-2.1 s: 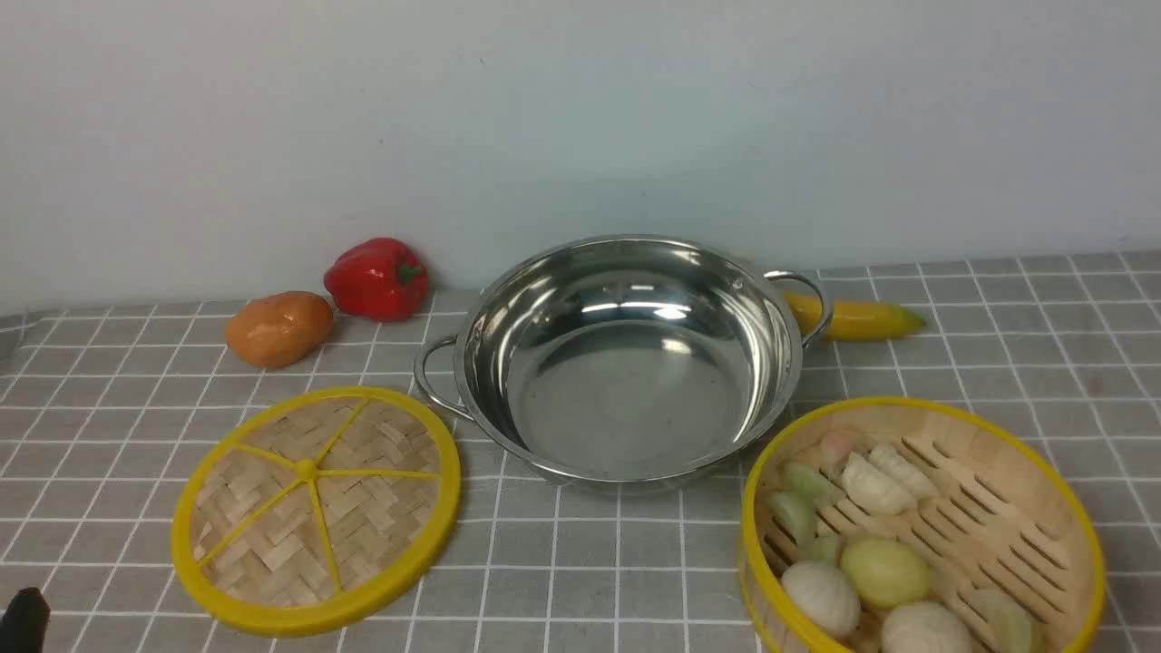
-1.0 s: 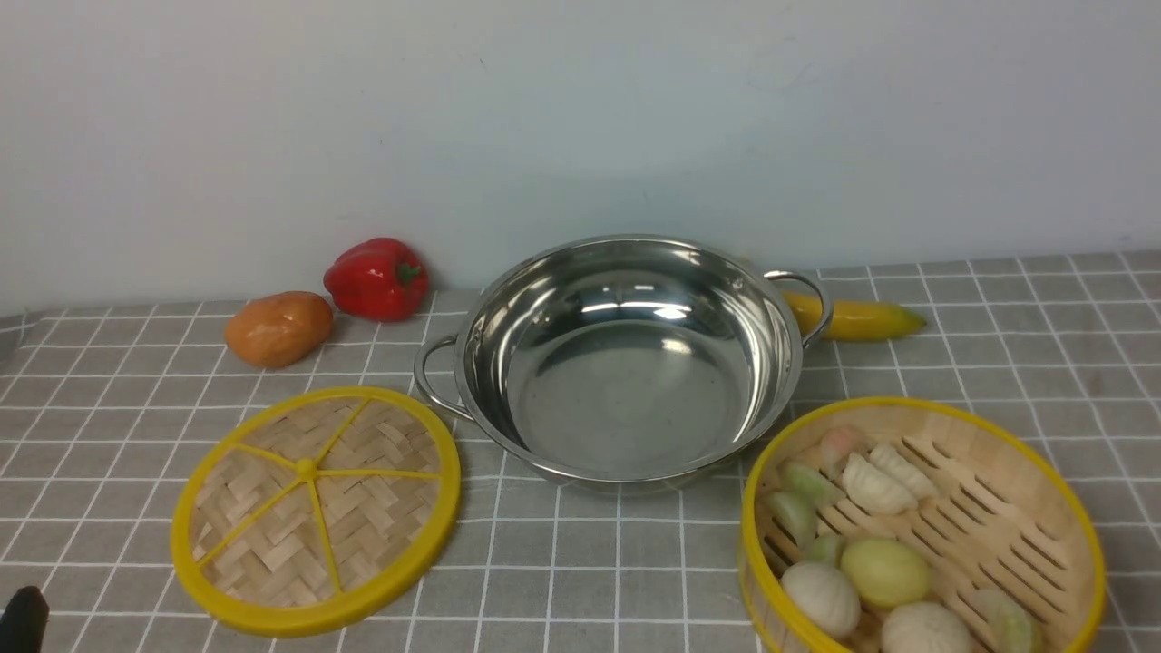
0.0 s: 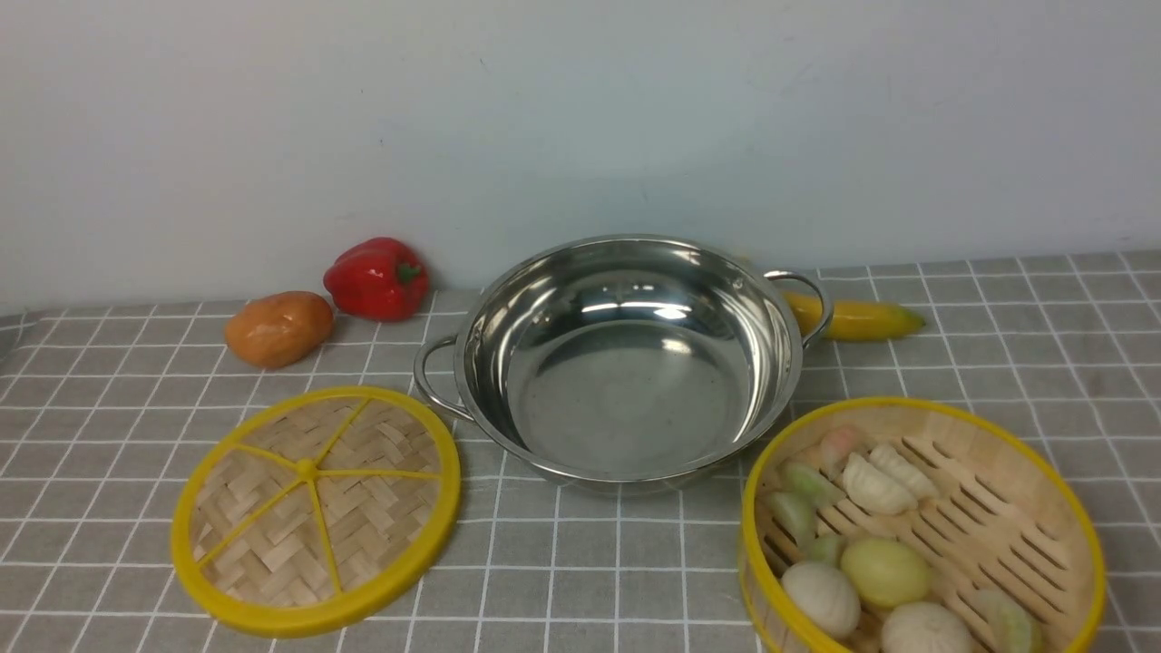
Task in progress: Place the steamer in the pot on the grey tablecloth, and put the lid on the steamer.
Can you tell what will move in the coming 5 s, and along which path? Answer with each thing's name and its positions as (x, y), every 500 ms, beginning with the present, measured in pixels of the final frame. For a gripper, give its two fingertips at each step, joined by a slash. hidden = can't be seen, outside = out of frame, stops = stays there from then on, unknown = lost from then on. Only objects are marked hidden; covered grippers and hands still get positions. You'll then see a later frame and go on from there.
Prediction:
bamboo steamer with buns and dumplings: (921, 539) (921, 539) (921, 539) (921, 539) (921, 539) (921, 539) (942, 550) (876, 503) (744, 414) (611, 325) (623, 344)
robot's left gripper: outside outside (63, 442)/(114, 432) (159, 563)/(204, 556) (163, 564)/(207, 558) (164, 565)/(208, 559) (164, 564)/(208, 558) (164, 564)/(208, 558) (165, 557)/(208, 552) stops
robot's right gripper: outside outside outside (1125, 504)/outside (1087, 520)/(1130, 522) (1066, 532)/(1108, 533) (1078, 565)/(1089, 565) (1136, 479)/(1148, 478) (824, 256)/(833, 255) (727, 290)/(734, 289) (740, 309)/(748, 307)

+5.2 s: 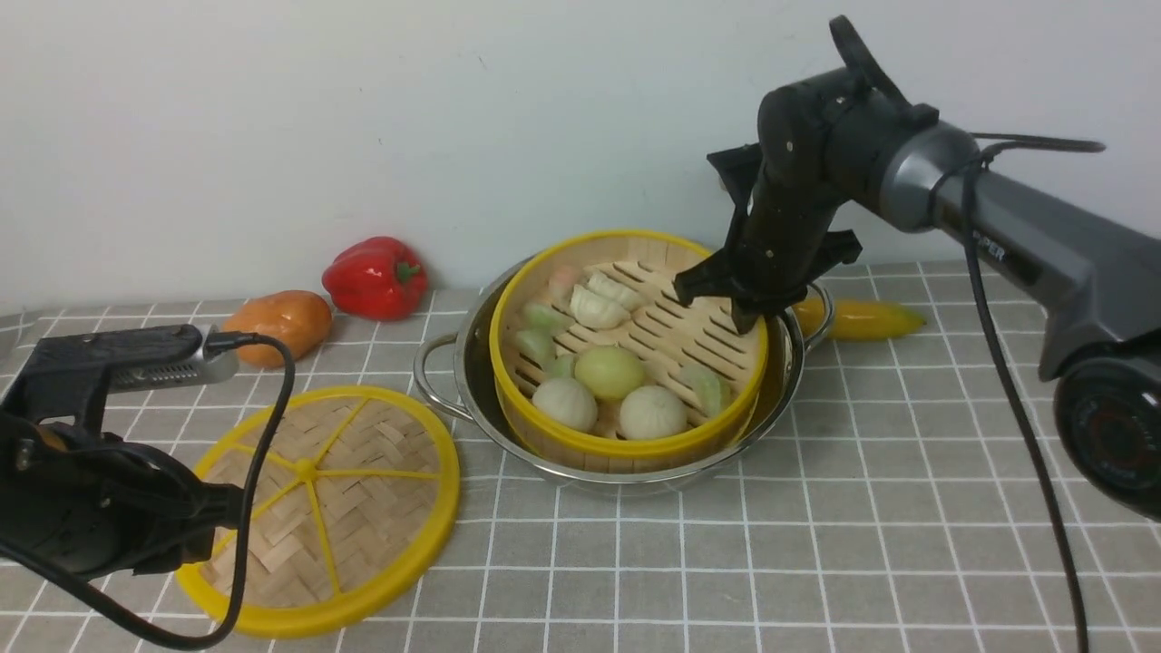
woven bamboo lid with yellow rim: (316, 510) (316, 510) (316, 510) (316, 510) (316, 510) (316, 510) (294, 381) (394, 282) (592, 301) (612, 329) (617, 337)
robot's left gripper: (166, 547)/(209, 543) (167, 534)/(210, 530) (176, 466)/(218, 460) (245, 439)/(281, 435) (284, 424)/(318, 426) (293, 460)/(326, 461) (290, 473)/(308, 474) (384, 203)/(403, 208) (601, 261)/(617, 270) (611, 272)/(627, 281) (613, 297)/(628, 306)
robot's right gripper: (737, 326)/(745, 325) (716, 329)/(740, 326) (724, 249)/(781, 239) outside outside outside outside outside outside stops

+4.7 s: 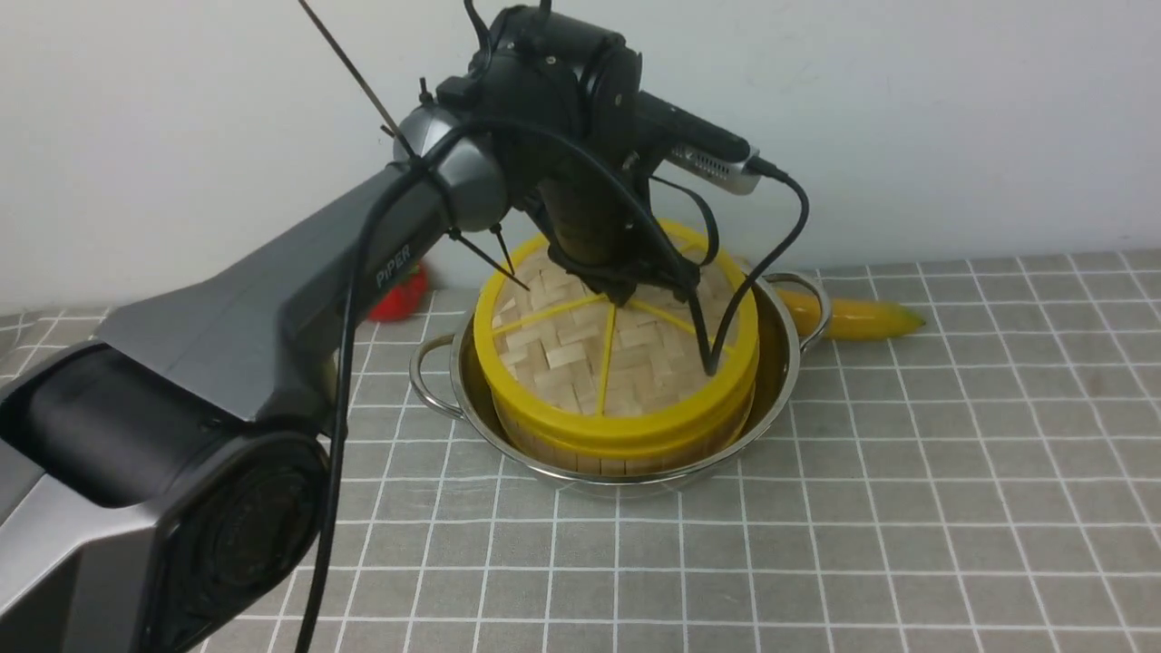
robot's left gripper: (611, 284)/(626, 293) (613, 296)/(628, 305) (615, 293)/(630, 301) (618, 296)/(633, 305) (618, 294)/(636, 306) (517, 117)/(592, 170) outside (298, 202)/(298, 202) (197, 298)/(200, 299) (129, 288)/(139, 291) outside

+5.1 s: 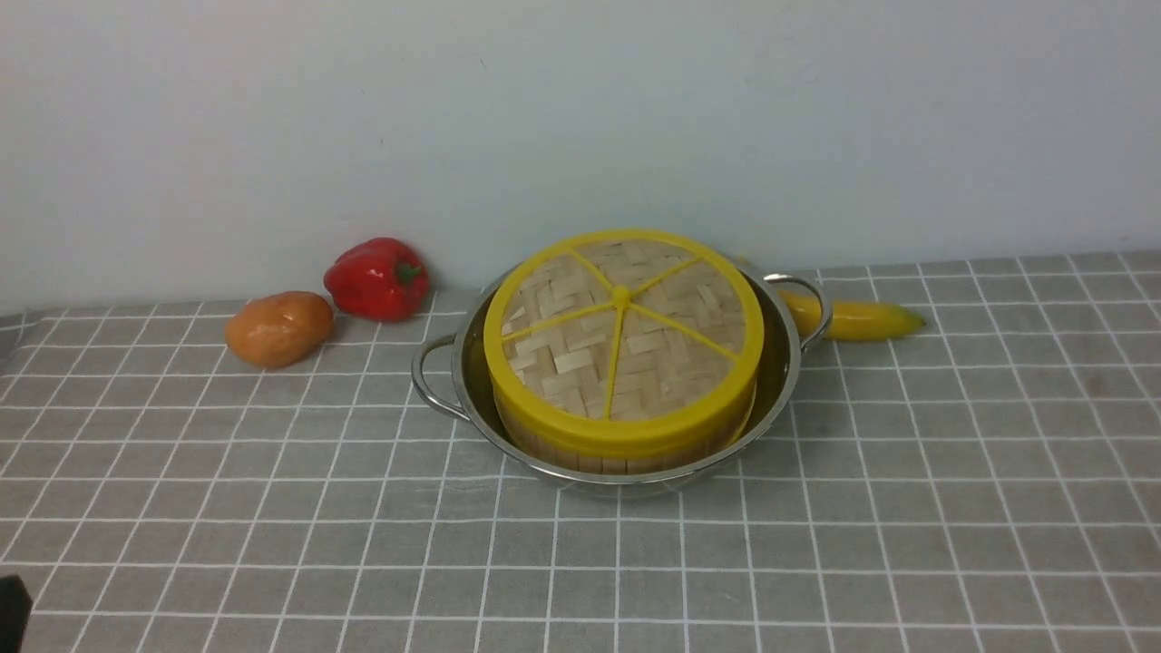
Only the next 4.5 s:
robot's left gripper: outside/(10, 590) (2, 644)/(31, 643) (3, 650)/(39, 648) (0, 651)/(41, 649) outside/(45, 650) stops

